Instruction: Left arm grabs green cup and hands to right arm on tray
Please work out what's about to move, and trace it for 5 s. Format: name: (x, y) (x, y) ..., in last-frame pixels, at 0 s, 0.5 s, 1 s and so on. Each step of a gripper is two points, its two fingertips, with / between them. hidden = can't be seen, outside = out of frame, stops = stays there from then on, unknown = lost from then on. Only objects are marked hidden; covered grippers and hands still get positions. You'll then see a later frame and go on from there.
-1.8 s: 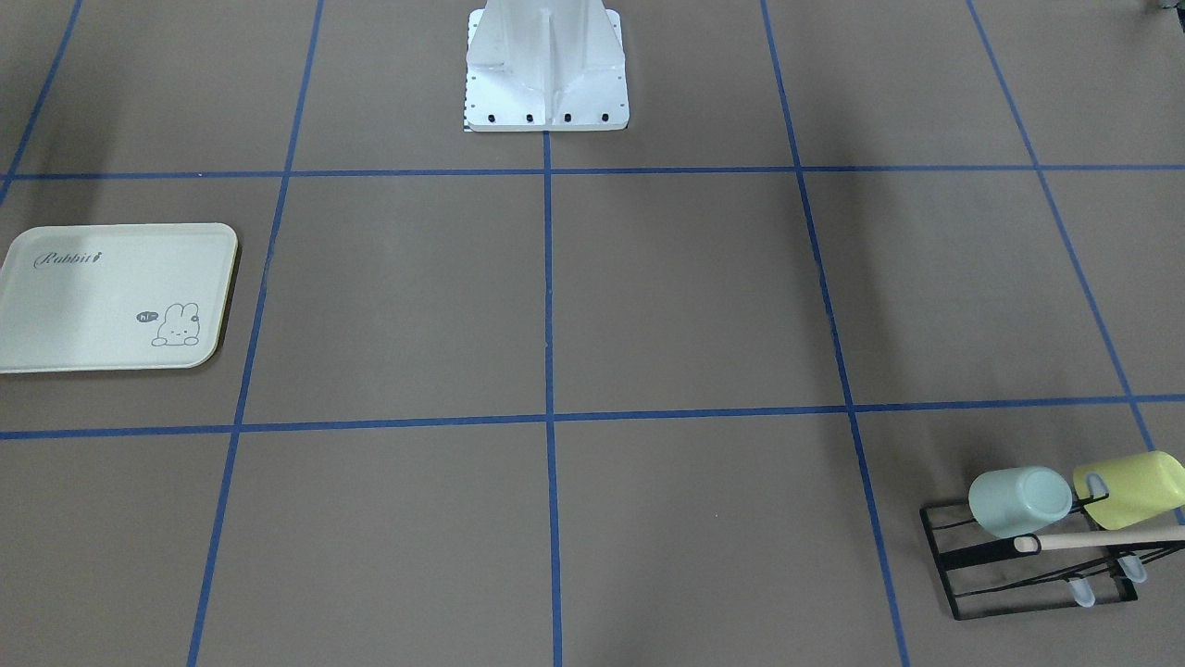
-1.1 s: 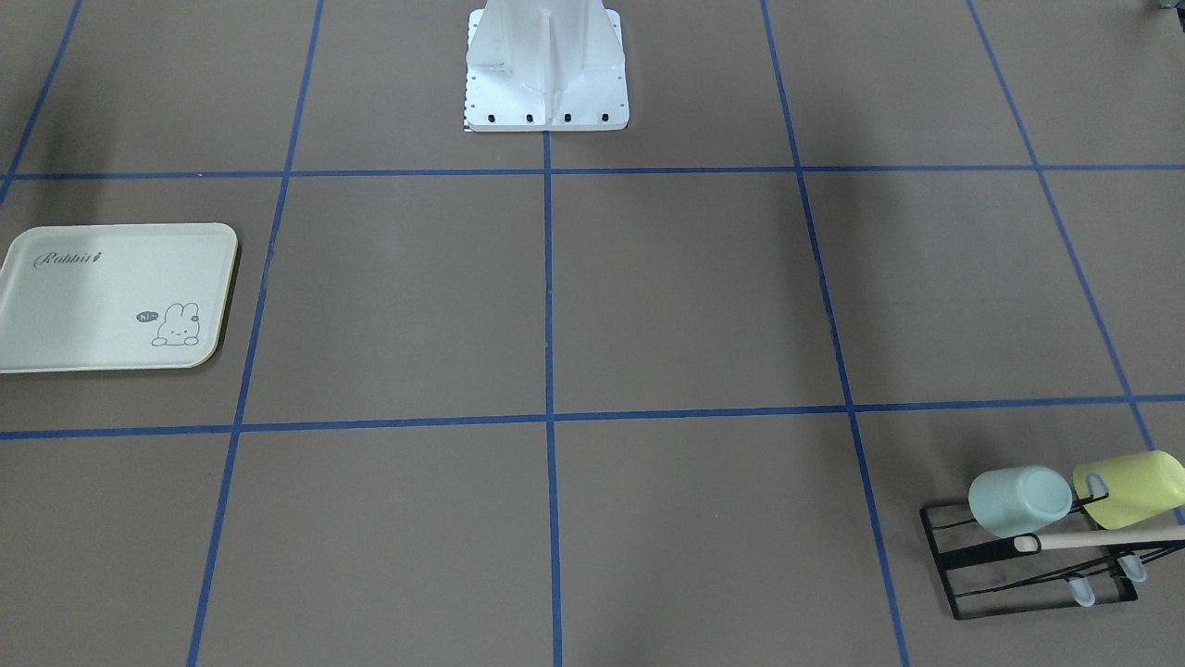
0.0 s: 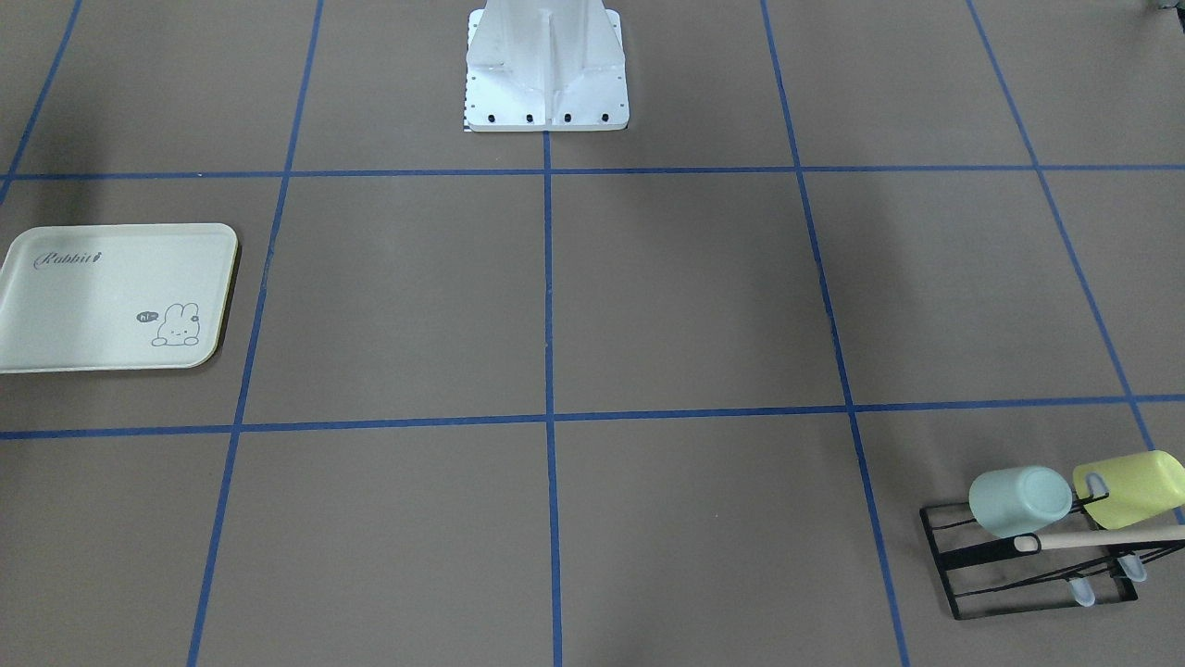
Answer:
pale green cup: (1020, 500) (1020, 500) (1020, 500) (1020, 500) (1020, 500) (1020, 500) (1022, 500) (1037, 502) (1053, 503) (1067, 501) (1078, 464)
robot's left gripper: outside (1116, 405)/(1034, 375) (1111, 467)/(1026, 445) (1091, 500)/(1004, 482) (1073, 508)/(989, 490) (1066, 507)/(983, 489) (1067, 505)/(984, 487) (1057, 505)/(989, 490) (1065, 509)/(1006, 497) (1106, 505)/(1043, 491) (1140, 454)/(1078, 436)

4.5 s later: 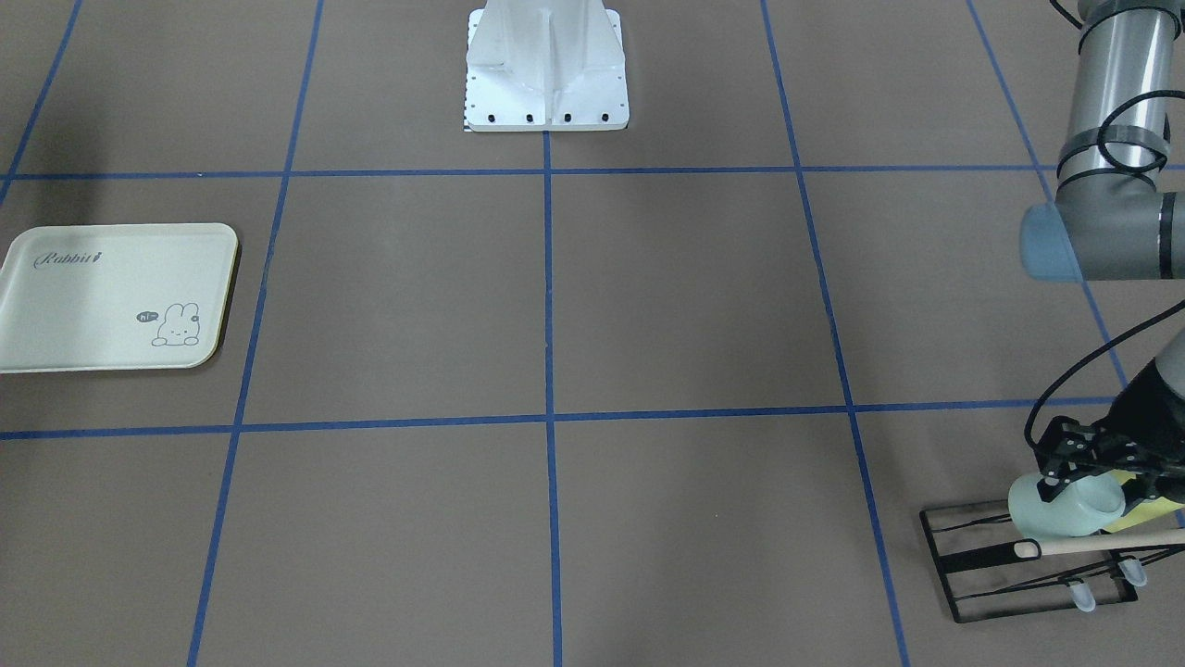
pale green cup: (1066, 504) (1077, 467) (1083, 430) (993, 390) (873, 303) (759, 207) (661, 113) (622, 63) (592, 31) (572, 19) (552, 6)
robot's left gripper: (1104, 507)/(1041, 494) (1138, 459)/(1076, 441) (1127, 430)/(1069, 413) (1038, 393)/(984, 377) (915, 311)/(865, 291) (782, 214)/(733, 184) (695, 128)/(651, 84) (652, 74)/(613, 23) (628, 43)/outside (607, 15)/outside (588, 17)/outside
robot's right gripper: outside outside outside outside (93, 222)/(35, 267) (208, 177)/(173, 237) (320, 77)/(318, 161) outside/(443, 62) outside/(493, 18) outside/(504, 9) outside/(507, 5)

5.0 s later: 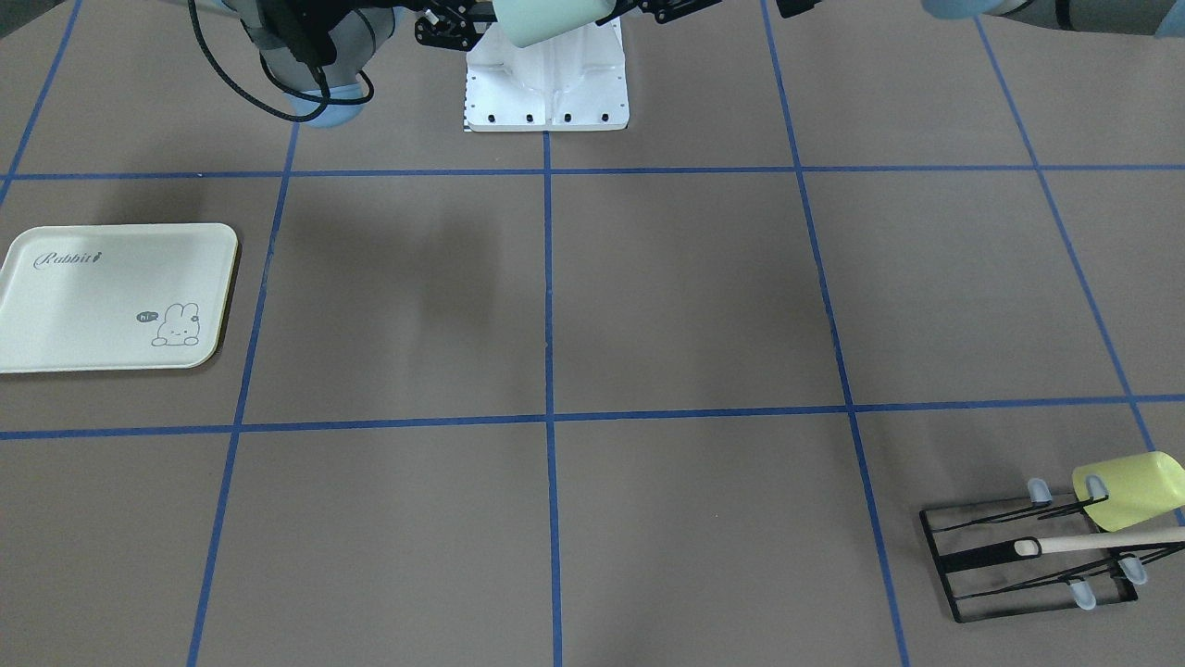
pale green cup: (552, 6) (542, 3) (534, 2) (529, 0) (508, 51) (478, 128) (448, 205) (353, 261) (212, 300) (110, 267) (78, 250)
robot's left gripper: (587, 17)/outside (571, 13)/outside (569, 12)/outside (570, 12)/outside (582, 31)/outside (586, 39)/outside (590, 62)/outside (611, 141)/(554, 72) (700, 234)/(633, 193) (889, 301)/(812, 280) (1091, 309)/(1004, 289)
robot's right gripper: outside/(508, 5) outside/(509, 3) outside outside outside outside (462, 155)/(462, 157) (382, 258)/(381, 259) (236, 288)/(235, 288) (147, 272)/(145, 272) (90, 227)/(87, 227)

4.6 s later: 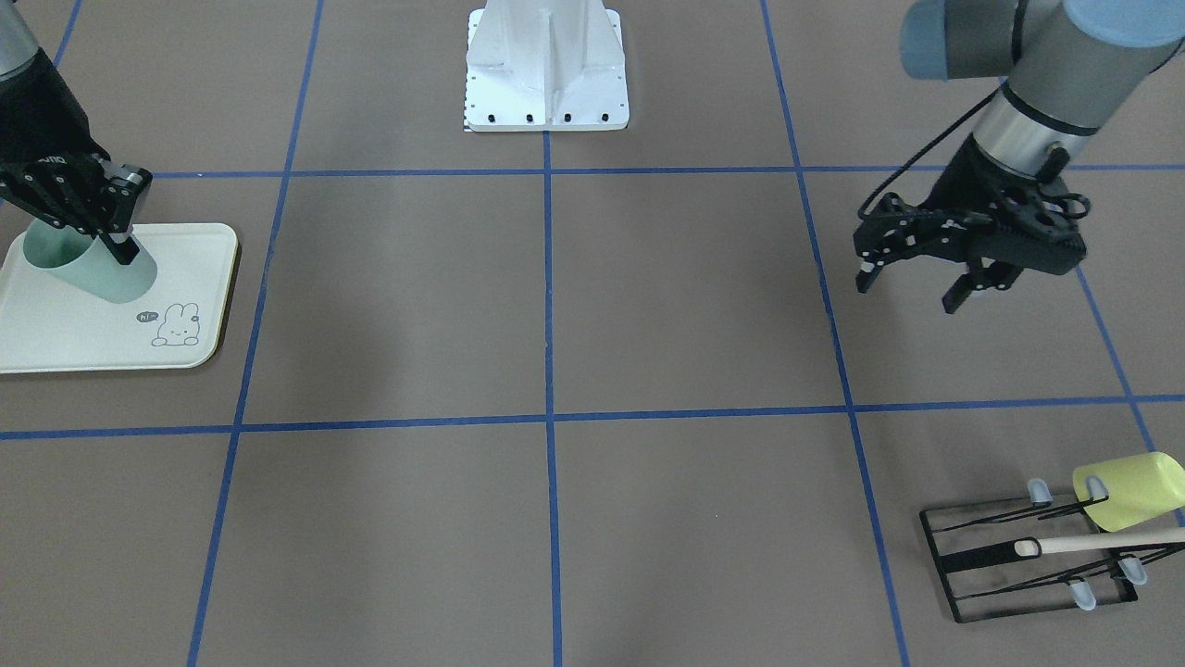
pale green cup: (91, 259) (74, 247) (58, 235) (42, 223) (93, 242) (99, 261) (95, 276) stops
robot's left gripper: (933, 307)/(854, 287) (1125, 304)/(1037, 284) outside/(1169, 253) outside outside outside outside outside outside outside outside
robot's right gripper: (131, 259)/(128, 259) (88, 225)/(85, 225) (81, 221)/(78, 221) (71, 216)/(68, 216) (122, 237)/(120, 237) (137, 266)/(135, 266) (126, 277)/(123, 277) (135, 272)/(79, 272) (19, 257)/outside outside outside

